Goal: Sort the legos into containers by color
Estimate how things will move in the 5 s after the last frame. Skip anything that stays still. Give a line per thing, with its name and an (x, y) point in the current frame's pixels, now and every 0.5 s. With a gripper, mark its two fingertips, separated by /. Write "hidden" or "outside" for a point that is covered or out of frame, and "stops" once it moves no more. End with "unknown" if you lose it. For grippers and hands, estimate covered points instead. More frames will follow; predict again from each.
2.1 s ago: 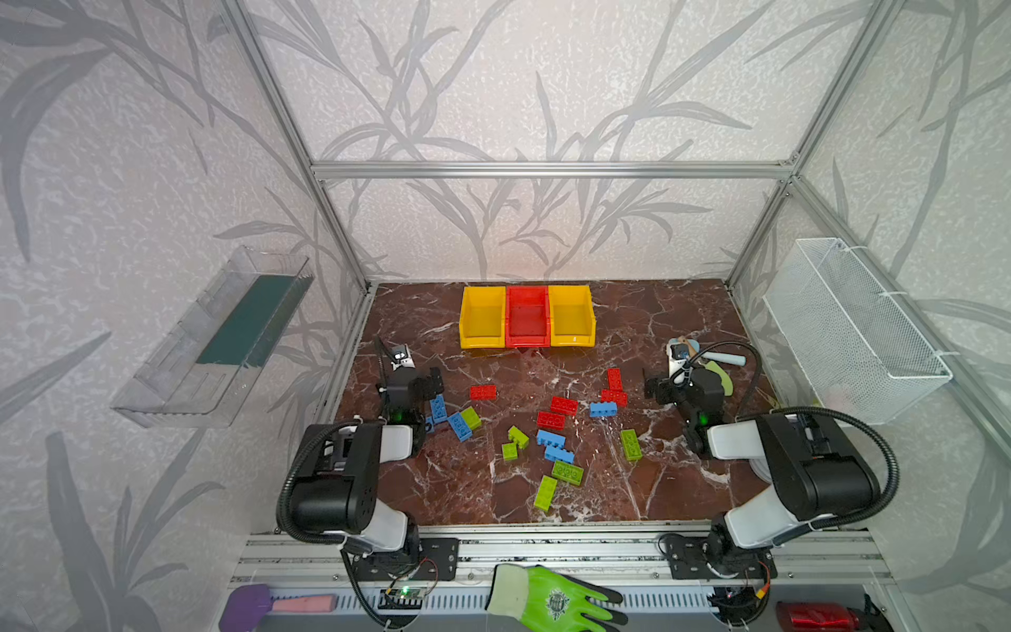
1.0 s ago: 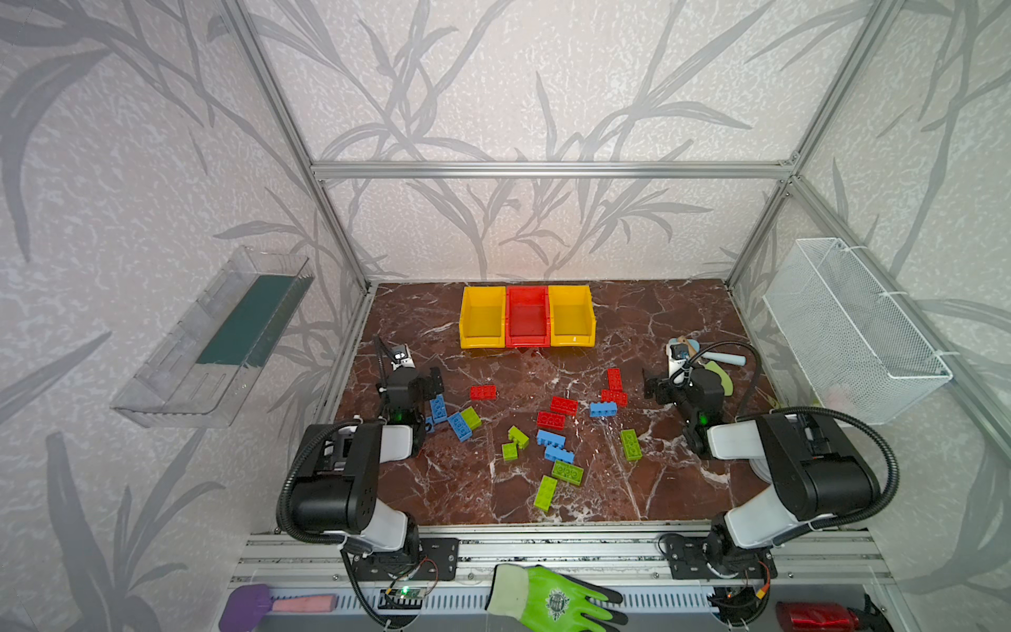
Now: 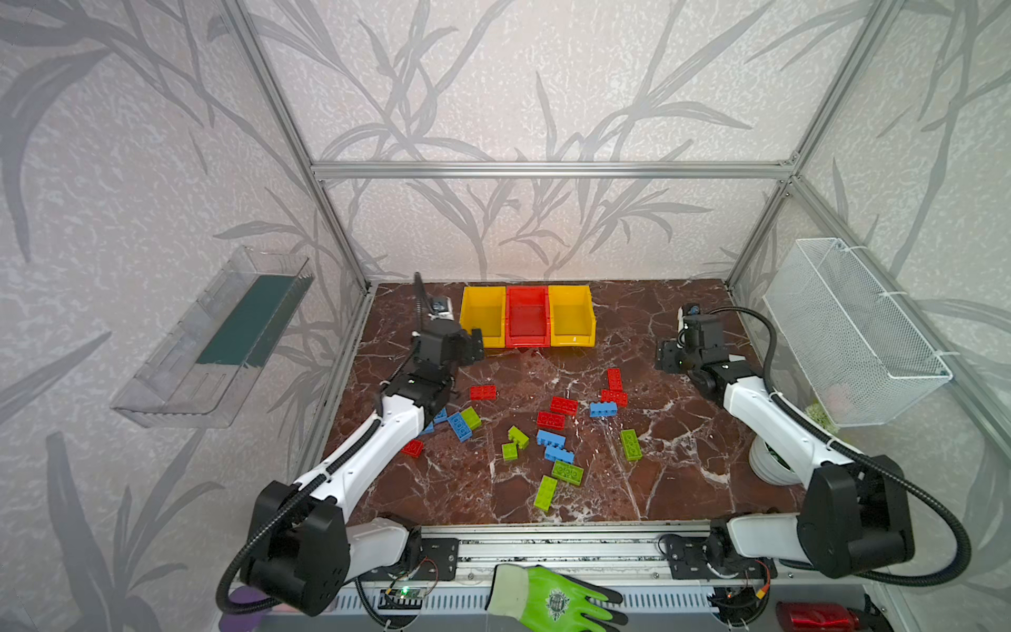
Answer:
red lego brick: (614, 378) hidden hidden hidden hidden (566, 324) stops
red lego brick: (613, 398) (613, 398) (613, 398) (613, 398) (613, 398) (613, 398) (613, 398) (613, 398) (615, 399) (613, 389) (594, 344)
robot's left gripper: (432, 334)/(474, 330) (500, 366)/(541, 375) (486, 345)/(526, 352) (473, 341)/(512, 344) (462, 334)/(502, 336) (453, 342)/(493, 345) (475, 350)/(513, 355) (525, 362)/(561, 375) (523, 363)/(560, 376) (522, 361)/(559, 375) (500, 348)/(537, 359)
robot's right gripper: (660, 348)/(693, 349) (628, 379)/(653, 378) (607, 377)/(630, 377) (610, 376)/(621, 375) (583, 317)/(595, 317) (559, 316)/(581, 313) (588, 352)/(623, 348) (602, 394)/(639, 394) (598, 392)/(631, 395) (602, 395)/(626, 398) (575, 328)/(597, 331)

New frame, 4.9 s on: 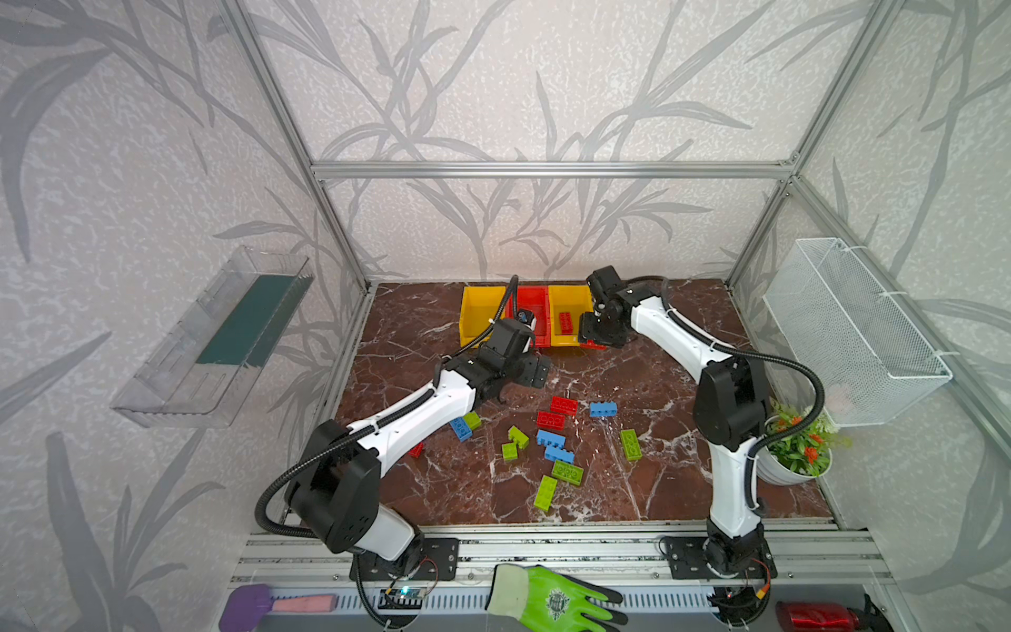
red lego brick: (594, 344) hidden (573, 330) hidden hidden (573, 330) (573, 330) hidden (573, 330) stops
robot's left gripper: (508, 351)/(545, 363) (482, 343)/(520, 350) (479, 346)/(517, 351) (497, 382)/(539, 387) (463, 402)/(507, 404) (458, 407)/(501, 412) (456, 404)/(500, 410) (458, 393)/(500, 398) (481, 351)/(521, 356) (486, 336)/(526, 339) (486, 336)/(525, 338)
robot's right gripper: (580, 337)/(603, 341) (559, 307)/(582, 308) (561, 311)/(591, 310) (571, 382)/(604, 380) (555, 400)/(591, 401) (545, 401)/(582, 403) (548, 406)/(574, 408) (544, 386)/(568, 388) (556, 313)/(580, 313) (560, 307)/(582, 306) (565, 304)/(587, 303)

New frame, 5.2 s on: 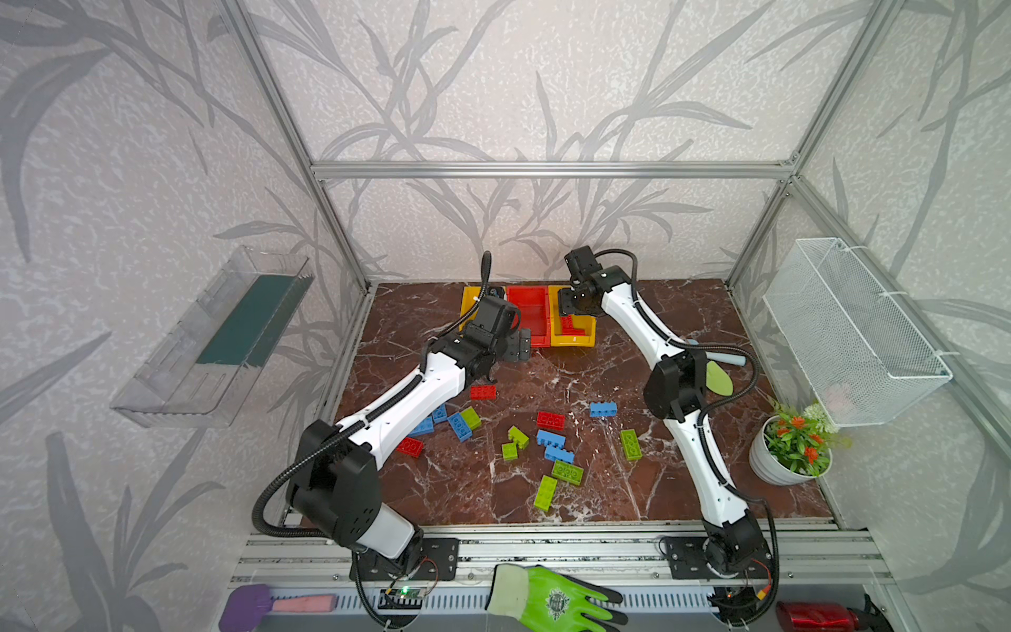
red lego brick: (482, 392) (482, 392) (482, 392) (482, 392) (482, 392) hidden hidden hidden hidden (567, 316) (573, 321)
robot's left gripper: (485, 336)/(524, 338) (474, 344)/(515, 346) (449, 379)/(491, 376) (424, 398)/(467, 391) (421, 404)/(464, 397) (420, 404)/(463, 397) (421, 402)/(464, 395) (447, 377)/(489, 374) (450, 354)/(490, 347) (444, 352)/(482, 340) (425, 367)/(462, 347)
robot's right gripper: (562, 306)/(584, 305) (555, 307)/(585, 305) (511, 348)/(544, 339) (472, 388)/(509, 377) (465, 390)/(502, 381) (465, 393)/(498, 386) (479, 389)/(502, 385) (516, 340)/(540, 339) (546, 301)/(569, 302) (561, 300)/(583, 303) (553, 300)/(584, 302)

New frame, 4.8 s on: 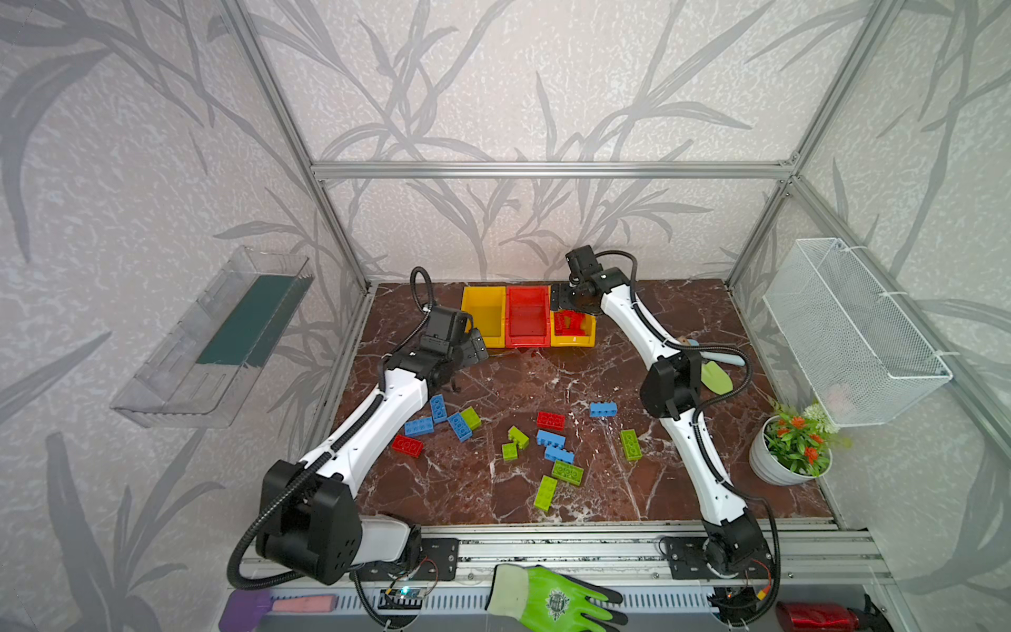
robot's left gripper: (438, 356)/(476, 341) (400, 403)/(434, 374) (393, 462)/(420, 426) (399, 480)/(419, 445) (402, 475)/(423, 443) (402, 471)/(424, 442) (405, 464)/(422, 443) (408, 455)/(416, 446) (453, 382)/(464, 376) (532, 322)/(543, 321) (565, 304)/(575, 304)
robot's right gripper: (552, 300)/(582, 302) (558, 299)/(594, 300) (584, 361)/(624, 362) (589, 373)/(628, 373) (599, 372)/(637, 373) (598, 375)/(636, 375) (598, 374)/(636, 374) (600, 375)/(638, 376) (615, 378)/(654, 381) (650, 391)/(692, 398) (659, 399)/(703, 408)

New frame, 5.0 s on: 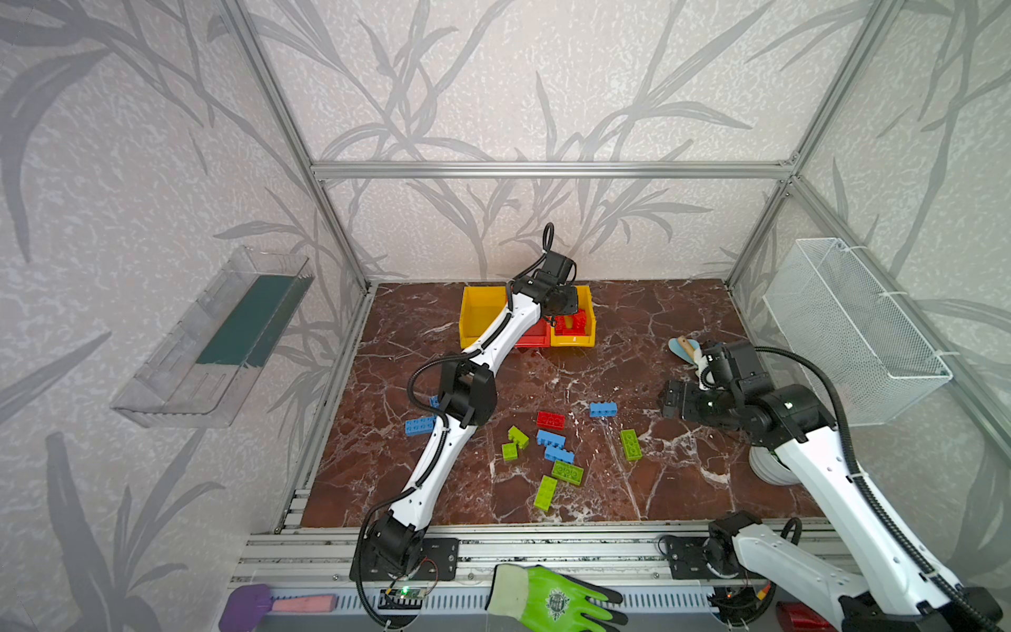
red lego brick: (550, 420) (550, 420) (550, 420) (550, 420) hidden hidden hidden hidden hidden (569, 318) (569, 318)
robot's left gripper: (565, 304)/(575, 304) (562, 300)/(587, 298) (543, 342)/(577, 345) (541, 417)/(578, 424) (533, 416)/(570, 421) (529, 420)/(562, 425) (535, 416)/(558, 420) (559, 337)/(582, 340) (550, 307)/(571, 307) (555, 294)/(588, 293) (554, 301)/(588, 300)
robot's right gripper: (659, 399)/(703, 408) (665, 400)/(710, 410) (662, 400)/(706, 410) (666, 419)/(711, 430) (680, 438)/(726, 450) (684, 443)/(731, 456) (679, 436)/(726, 450) (672, 416)/(718, 428) (675, 410)/(722, 422) (677, 401)/(724, 413) (668, 401)/(714, 413)

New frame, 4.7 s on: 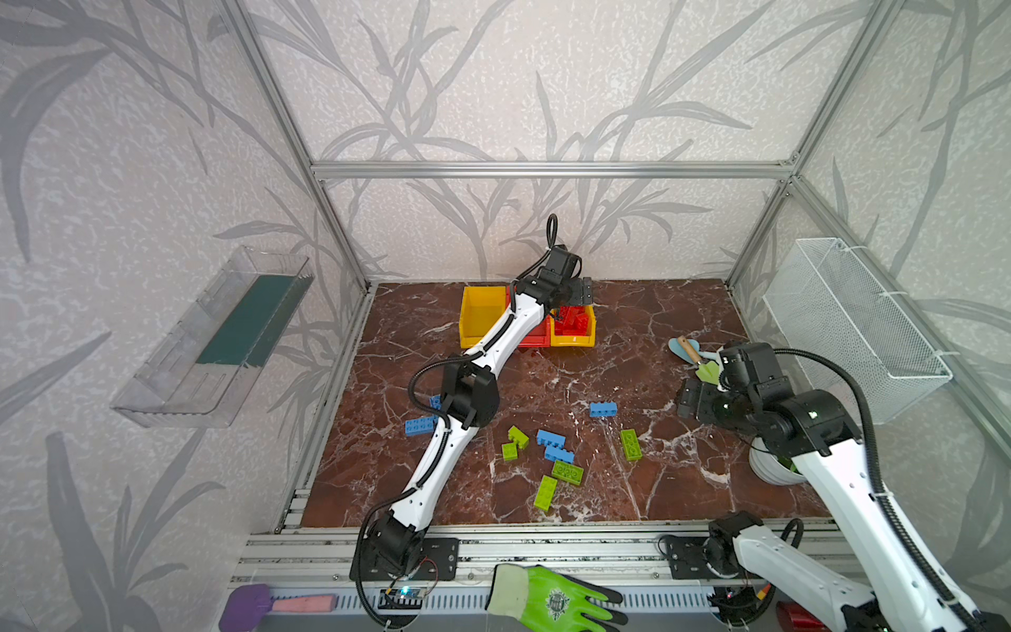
blue lego brick: (602, 409) (602, 409) hidden hidden hidden hidden hidden (522, 326) stops
robot's left gripper: (558, 292)/(591, 290) (540, 331)/(576, 333) (580, 393)/(615, 413) (591, 395)/(615, 421) (604, 408)/(611, 416) (576, 370)/(583, 375) (530, 301)/(537, 304) (513, 309)/(540, 314) (512, 347)/(545, 350) (521, 421)/(559, 427) (532, 432)/(569, 439)
robot's right gripper: (678, 397)/(725, 410) (661, 404)/(706, 415) (663, 419)/(707, 431) (697, 461)/(745, 479) (705, 467)/(754, 485) (688, 443)/(736, 461) (671, 414)/(716, 429) (666, 404)/(711, 418) (660, 405)/(705, 418) (655, 434)/(700, 444) (662, 441)/(707, 450)

